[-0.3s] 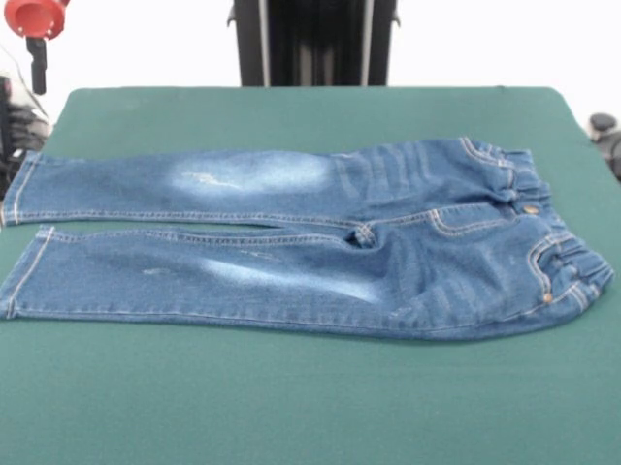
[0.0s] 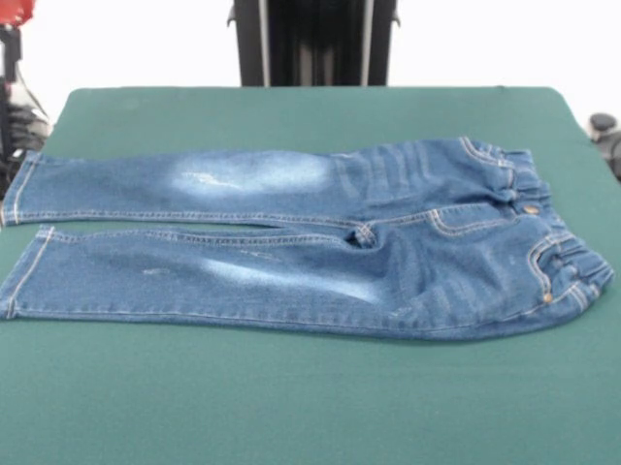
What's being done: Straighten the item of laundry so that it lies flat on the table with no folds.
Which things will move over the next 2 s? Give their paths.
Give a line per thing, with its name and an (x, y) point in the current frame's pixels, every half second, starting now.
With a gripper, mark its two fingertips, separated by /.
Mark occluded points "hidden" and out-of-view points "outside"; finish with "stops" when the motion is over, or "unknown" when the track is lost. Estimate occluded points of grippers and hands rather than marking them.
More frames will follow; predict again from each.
robot gripper: (11, 82)/(0, 78) outside outside (49, 134)/(22, 119) (85, 150)/(51, 133)

